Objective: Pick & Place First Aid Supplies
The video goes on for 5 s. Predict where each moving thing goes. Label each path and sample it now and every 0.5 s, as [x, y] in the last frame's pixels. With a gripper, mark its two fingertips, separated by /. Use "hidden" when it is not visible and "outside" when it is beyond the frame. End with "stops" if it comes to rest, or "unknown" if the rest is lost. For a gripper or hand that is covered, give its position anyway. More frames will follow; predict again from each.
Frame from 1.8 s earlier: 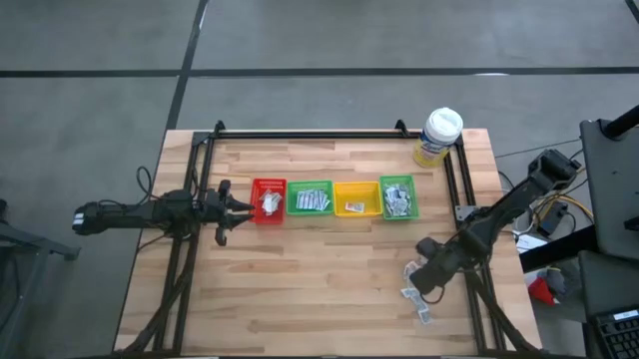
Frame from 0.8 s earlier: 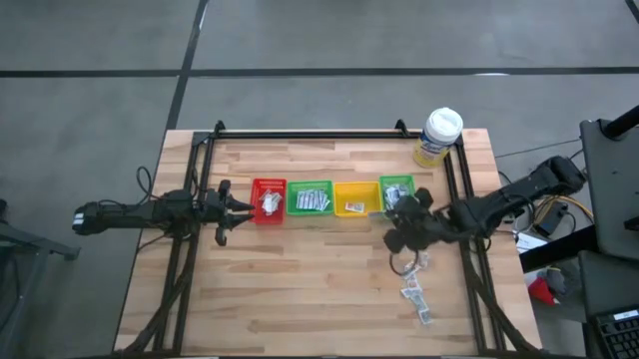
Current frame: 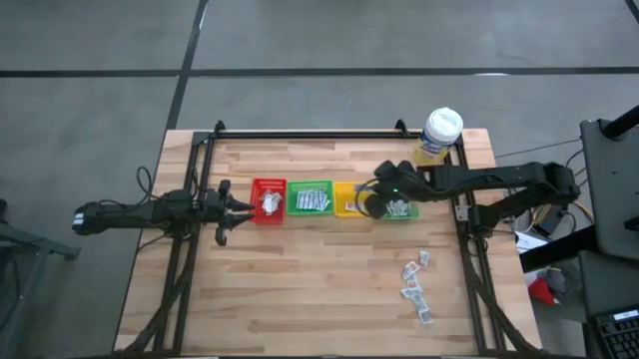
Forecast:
small white sachet: [362, 187] hidden hidden hidden hidden [362, 206] stops
robot's right gripper: [372, 188]/[372, 188] [360, 189]/[360, 189] [364, 199]/[364, 199] [363, 201]/[363, 201] [362, 202]/[364, 200] [375, 207]/[378, 202] [399, 239]/[400, 237] [424, 254]/[425, 253] [425, 261]/[428, 260] [426, 259]/[434, 256] [426, 258]/[434, 255]

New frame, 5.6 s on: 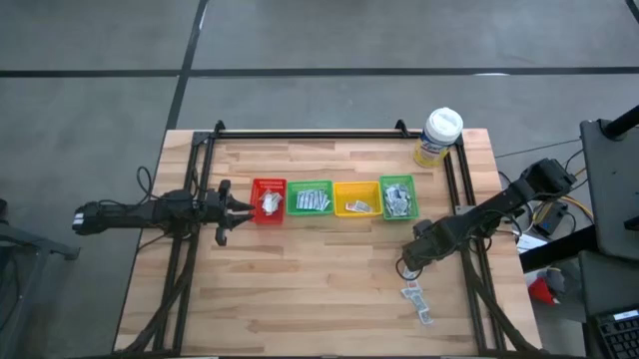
small white sachet: hidden hidden hidden hidden hidden hidden hidden [374, 239] [365, 212] hidden hidden
robot's right gripper: [425, 259]/[433, 256] [424, 260]/[431, 257] [421, 261]/[431, 258] [425, 260]/[432, 257] [428, 257]/[430, 256] [430, 249]/[430, 249] [394, 253]/[394, 253] [370, 235]/[370, 235] [365, 209]/[365, 209] [360, 191]/[360, 191] [358, 191]/[358, 191]

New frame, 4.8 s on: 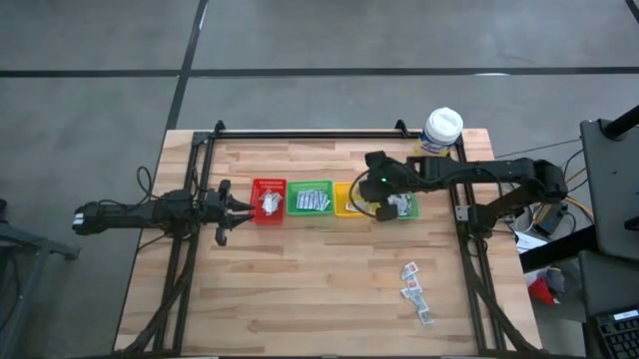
robot's right gripper: [361, 189]/[361, 189] [355, 193]/[355, 193] [357, 199]/[357, 199] [354, 196]/[354, 196] [354, 195]/[354, 195] [354, 195]/[354, 195] [354, 195]/[353, 190] [366, 209]/[366, 204] [389, 240]/[389, 238] [406, 258]/[406, 255] [408, 268]/[406, 264]

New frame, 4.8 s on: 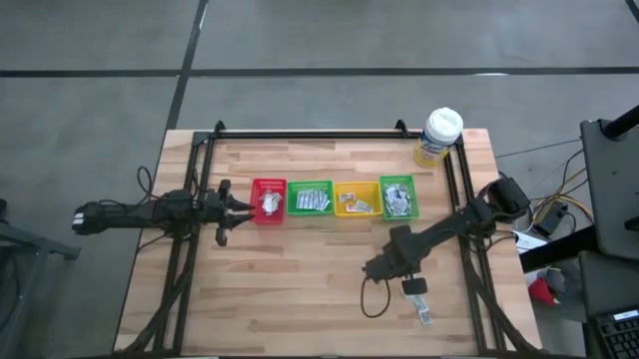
robot's right gripper: [408, 263]/[408, 261] [411, 269]/[409, 263] [405, 272]/[403, 266] [401, 273]/[400, 269] [400, 272]/[400, 270] [399, 271]/[399, 270] [400, 269]/[400, 269] [391, 264]/[391, 264] [358, 236]/[358, 236] [354, 202]/[354, 202] [353, 186]/[353, 186]

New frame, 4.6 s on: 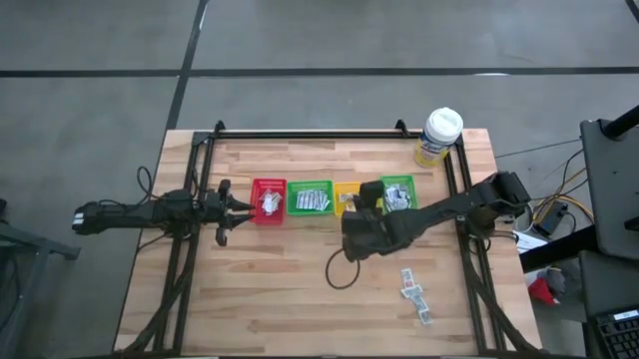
robot's right gripper: [354, 198]/[354, 198] [351, 188]/[351, 188] [349, 191]/[349, 191] [349, 193]/[349, 192] [354, 197]/[354, 197] [355, 197]/[355, 197] [355, 198]/[355, 198] [355, 198]/[355, 197] [356, 199]/[354, 193] [356, 200]/[354, 194] [378, 218]/[378, 213]

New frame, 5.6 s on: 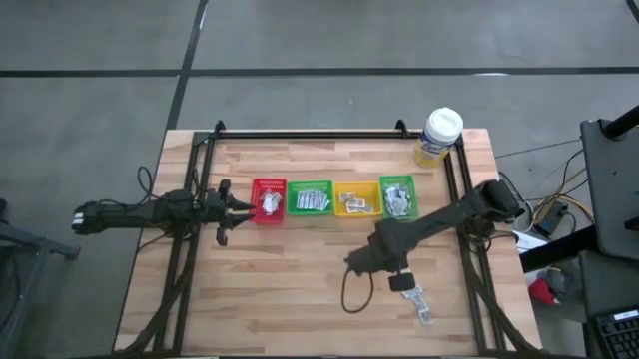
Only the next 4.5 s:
robot's right gripper: [395, 260]/[394, 256] [407, 269]/[405, 263] [408, 275]/[406, 270] [407, 277]/[404, 271] [406, 277]/[404, 272] [393, 264]/[391, 260] [393, 262]/[391, 257] [392, 257]/[390, 252] stops

